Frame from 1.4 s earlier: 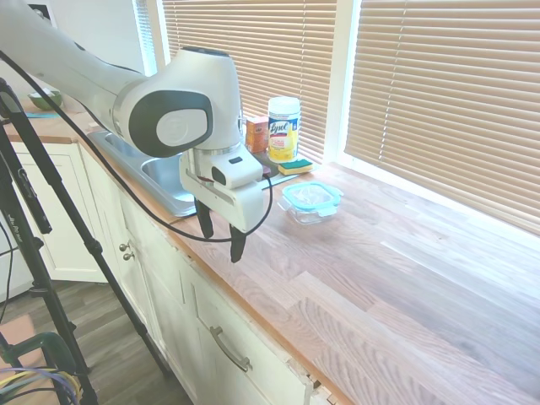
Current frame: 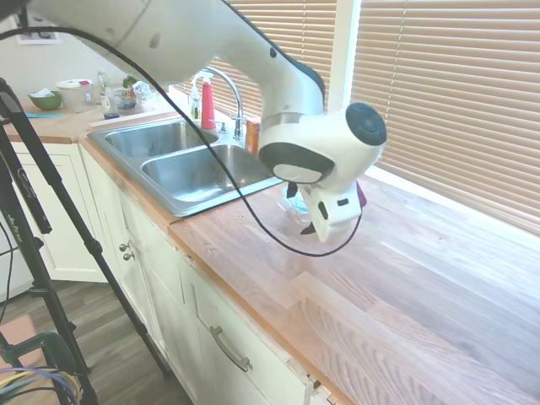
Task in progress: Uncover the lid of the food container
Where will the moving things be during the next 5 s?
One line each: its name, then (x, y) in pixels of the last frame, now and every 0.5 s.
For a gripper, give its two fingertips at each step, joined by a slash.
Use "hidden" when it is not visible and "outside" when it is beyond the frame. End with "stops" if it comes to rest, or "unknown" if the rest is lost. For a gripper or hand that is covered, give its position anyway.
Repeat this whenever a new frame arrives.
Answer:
clear lid with teal rim: (311, 197) (311, 197) (311, 197) (311, 197) (311, 197) (309, 194) (302, 182) (294, 170) (283, 171) (268, 189) (253, 206)
gripper: (304, 231)/(291, 200) (322, 227)/(313, 196) (328, 222)/(321, 191) (326, 224)/(320, 193) (323, 223)/(319, 200) (322, 213)/(320, 203) (324, 193)/(324, 193) (304, 160)/(304, 160) (286, 145)/(286, 145) (255, 148)/(255, 148) (253, 180)/(253, 180)

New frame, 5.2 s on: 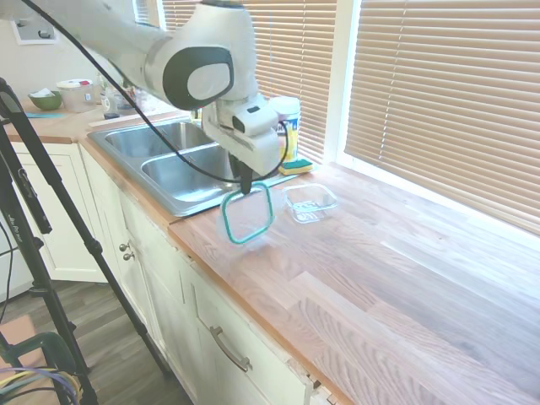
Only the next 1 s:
clear lid with teal rim: (247, 213) (230, 233) (231, 234)
gripper: (247, 188)/(247, 188) (210, 215)/(210, 215) (219, 216)/(219, 216)

